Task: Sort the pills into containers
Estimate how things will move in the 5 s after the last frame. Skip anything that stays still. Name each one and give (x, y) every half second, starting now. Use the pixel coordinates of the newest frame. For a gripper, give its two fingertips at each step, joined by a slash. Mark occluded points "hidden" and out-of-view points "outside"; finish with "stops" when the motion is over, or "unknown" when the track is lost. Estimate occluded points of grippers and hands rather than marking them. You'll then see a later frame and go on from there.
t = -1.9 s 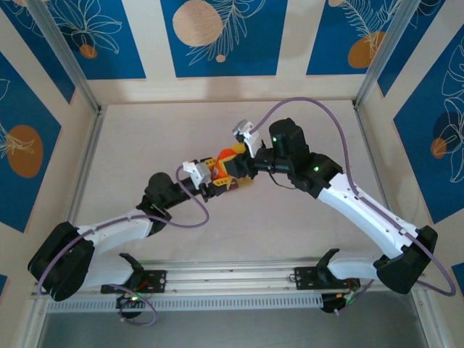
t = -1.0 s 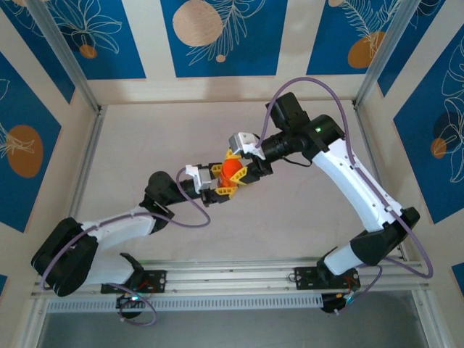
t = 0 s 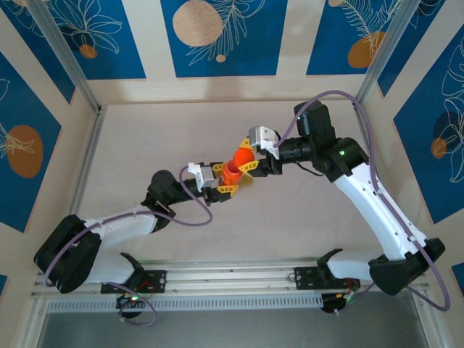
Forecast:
orange pill bottle: (231, 174) (230, 171) (225, 171) (220, 181) (218, 190) (217, 194) (216, 197) (217, 194) (216, 193) stops
orange bottle cap: (244, 157) (259, 153) (271, 161) (274, 170) stops
robot's left gripper: (234, 170)/(238, 184) (232, 167)/(237, 181) (228, 165)/(235, 178) (219, 183)/(226, 194) (213, 194)/(220, 205) (214, 196)/(221, 206) (212, 195)/(218, 205) (211, 194)/(218, 203) (209, 193)/(216, 202) stops
robot's right gripper: (240, 166)/(240, 151) (252, 154)/(259, 144) (266, 162)/(276, 156) (268, 171)/(278, 167) stops

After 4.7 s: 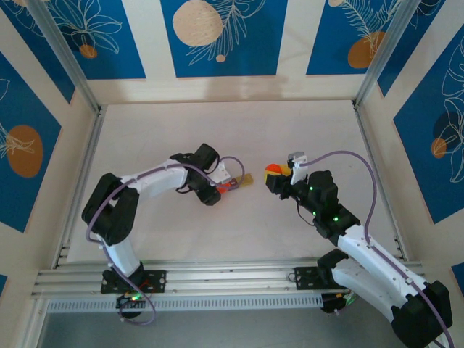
robot's left gripper: (208, 190)/(215, 199) (207, 189)/(213, 199) (207, 190)/(213, 200) (206, 190)/(212, 199) (206, 188)/(212, 198) (206, 187)/(211, 197) (205, 185)/(209, 196) (205, 185)/(209, 196) (205, 184)/(208, 195) stops

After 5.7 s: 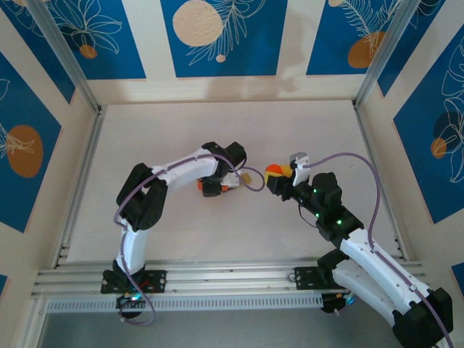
orange pill bottle: (212, 186) (212, 188) (212, 189) (212, 189) (216, 178) (213, 166) (211, 167) (210, 180) (209, 186) hidden hidden
robot's left gripper: (207, 180)/(208, 192) (207, 182)/(209, 194) (206, 183)/(209, 195) (205, 181)/(210, 192) (210, 177)/(218, 187) (210, 160)/(220, 170) (205, 163)/(214, 174) (201, 180)/(206, 193) (203, 182)/(206, 195) (206, 183)/(207, 195) (207, 180)/(207, 193)

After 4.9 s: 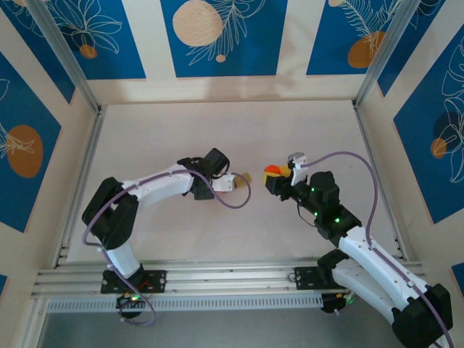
orange pill bottle: hidden hidden hidden hidden hidden (223, 176) (224, 179) (226, 183) (228, 181) (228, 185) (228, 189)
orange bottle cap: (273, 173) (272, 173) (272, 173) (268, 171) (261, 167) (254, 164) (244, 168) (234, 176) (235, 175) (235, 178) (234, 181)
robot's left gripper: (206, 180)/(207, 193) (208, 179)/(208, 191) (208, 178)/(207, 191) (209, 179)/(209, 191) (211, 173)/(215, 186) (222, 167)/(230, 180) (224, 174)/(231, 188) (227, 178)/(232, 192) (230, 176)/(235, 190) (233, 185)/(235, 201) (235, 188)/(233, 204)
robot's right gripper: (266, 173)/(276, 169) (266, 173)/(275, 169) (266, 173)/(275, 169) (266, 173)/(275, 169) (267, 173)/(276, 169) (258, 162)/(267, 156) (231, 179)/(236, 166) (229, 183)/(232, 169) (230, 182)/(232, 168) (232, 194)/(230, 179) (235, 197)/(230, 182)

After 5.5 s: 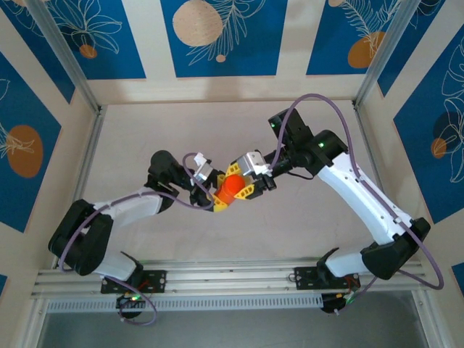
orange pill bottle: (228, 192) (225, 193) (221, 188) (218, 178) (218, 175) (220, 174) (222, 174) (224, 175) (227, 174) (227, 182) (227, 183)
orange bottle cap: (234, 185) (231, 187) (226, 181) (223, 170) (226, 168) (229, 168) (231, 167) (233, 168) (236, 168) (235, 176) (236, 178)
robot's left gripper: (235, 191)/(227, 204) (231, 194)/(226, 209) (226, 186)/(226, 201) (217, 174)/(222, 186) (216, 171)/(222, 184) (219, 170)/(225, 183) (222, 168)/(228, 181) (225, 167)/(230, 181) (228, 170)/(231, 184) (228, 177)/(231, 192) (229, 179)/(231, 194)
robot's right gripper: (234, 195)/(228, 181) (232, 203)/(225, 188) (223, 192)/(221, 179) (217, 172)/(225, 165) (222, 164)/(232, 165) (226, 163)/(236, 165) (224, 161)/(240, 165) (227, 155)/(243, 156) (237, 142)/(250, 133) (235, 189)/(230, 166) (235, 191)/(228, 169)

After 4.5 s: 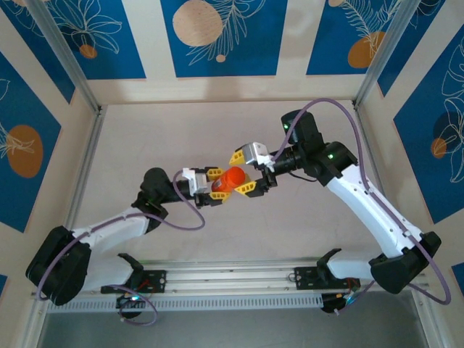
orange pill bottle: (227, 182) (227, 183) (227, 183) (226, 181) (222, 174) (224, 175) (226, 176) (226, 176) (226, 178) (227, 182) (228, 185)
orange bottle cap: (235, 176) (236, 178) (236, 178) (236, 176) (230, 167) (233, 169) (236, 171) (235, 171) (235, 173) (236, 177) (237, 180)
robot's left gripper: (229, 177)/(231, 192) (229, 179)/(231, 194) (230, 180)/(231, 195) (229, 178)/(231, 193) (221, 170)/(227, 183) (222, 171)/(227, 184) (225, 172)/(230, 186) (225, 171)/(230, 185) (226, 173)/(231, 187) (228, 178)/(232, 192) (229, 179)/(232, 194)
robot's right gripper: (235, 189)/(230, 165) (235, 191)/(228, 169) (235, 190)/(229, 169) (232, 185)/(231, 171) (225, 166)/(233, 161) (229, 162)/(240, 165) (229, 158)/(244, 163) (247, 152)/(263, 154) (241, 163)/(250, 145) (234, 189)/(232, 166) (233, 187)/(232, 174)

